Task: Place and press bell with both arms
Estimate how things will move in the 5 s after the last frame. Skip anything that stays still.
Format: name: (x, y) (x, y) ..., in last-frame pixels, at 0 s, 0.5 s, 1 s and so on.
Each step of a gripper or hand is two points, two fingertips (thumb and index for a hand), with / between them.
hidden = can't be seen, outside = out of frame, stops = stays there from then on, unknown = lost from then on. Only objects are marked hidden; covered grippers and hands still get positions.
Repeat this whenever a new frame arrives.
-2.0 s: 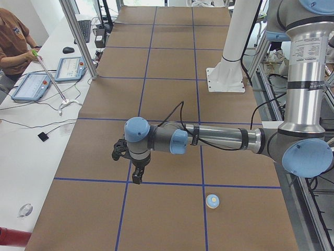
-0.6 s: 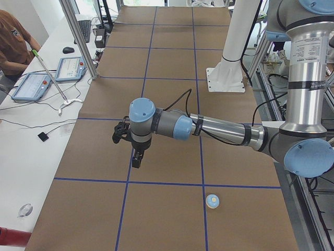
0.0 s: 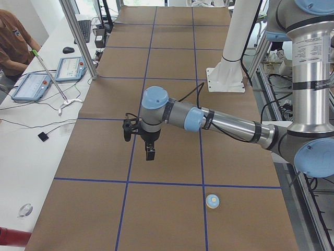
robot's left gripper: (149, 159)/(147, 142) (172, 161)/(164, 147) (185, 165)/(171, 157) (201, 170)/(185, 168) (214, 180)/(196, 182) (219, 184)/(201, 187) (217, 190)/(200, 193) (218, 195)/(201, 198) (219, 198)/(202, 201) (222, 198)/(205, 201) (223, 199)/(208, 202)

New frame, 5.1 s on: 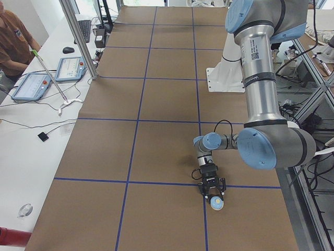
small blue bell: (217, 203) (205, 200) (194, 198) (183, 195) (149, 169) (143, 139) (146, 109) (149, 79) (153, 68) (156, 67) (157, 69)
robot's left gripper: (223, 200)/(209, 203) (224, 204)/(212, 207) (225, 206)/(213, 208) (192, 197)/(180, 196) (152, 169)/(143, 166) (127, 131)/(122, 126) (139, 94)/(138, 87) (146, 77)/(148, 71) (153, 68)/(156, 63) (154, 70)/(157, 65) (155, 72)/(158, 68)

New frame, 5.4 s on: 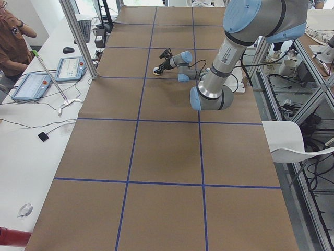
human hand on the left: outside outside outside outside outside outside (11, 82)/(12, 86) (17, 74)/(19, 78) (23, 68)/(25, 72) outside outside
human hand on the right: (5, 18)/(4, 14) (34, 40)/(37, 42) outside outside outside outside (34, 49)/(39, 50) (34, 50)/(39, 50) (33, 50)/(39, 49) outside outside
robot's left gripper: (155, 72)/(159, 67) (155, 66)/(160, 59) (145, 61)/(151, 54) (131, 71)/(138, 64) (122, 90)/(128, 80) (117, 105)/(123, 95) (112, 116)/(120, 104) stops
robot's right gripper: (164, 7)/(165, 3) (164, 6)/(164, 2) (161, 8)/(162, 4) (155, 15)/(155, 11) (152, 28)/(153, 24) (155, 43)/(156, 37) (157, 54)/(159, 48) (156, 65)/(158, 59) (156, 67)/(157, 65) (156, 68)/(156, 68) (158, 69)/(158, 69)

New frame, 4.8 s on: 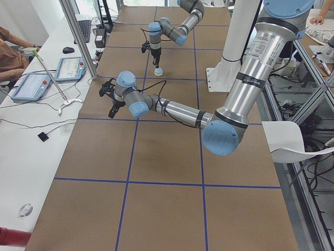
robot's left gripper: (112, 117)/(120, 105) (112, 116)/(120, 105) (112, 117)/(119, 106) (110, 131)/(117, 118) (102, 156)/(112, 141) (99, 169)/(110, 153) (106, 182)/(117, 165) (117, 189)/(126, 171) (144, 182)/(151, 164) (150, 172)/(155, 155) (149, 171)/(155, 154)
robot's right gripper: (157, 69)/(157, 69) (158, 69)/(158, 69) (155, 64)/(155, 64) (152, 50)/(154, 46) (153, 33)/(154, 27) (157, 15)/(157, 11) (160, 13)/(160, 8) (163, 11)/(164, 6) (167, 10)/(168, 6) stops

